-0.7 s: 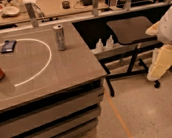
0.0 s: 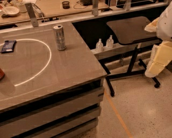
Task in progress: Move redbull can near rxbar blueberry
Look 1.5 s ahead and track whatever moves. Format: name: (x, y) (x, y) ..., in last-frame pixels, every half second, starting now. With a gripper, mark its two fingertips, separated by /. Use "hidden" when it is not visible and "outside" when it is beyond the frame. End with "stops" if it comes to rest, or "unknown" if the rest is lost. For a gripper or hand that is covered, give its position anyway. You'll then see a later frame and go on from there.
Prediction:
robot gripper with yellow fingers: (145, 29)/(148, 75) (164, 21)/(163, 64) outside outside

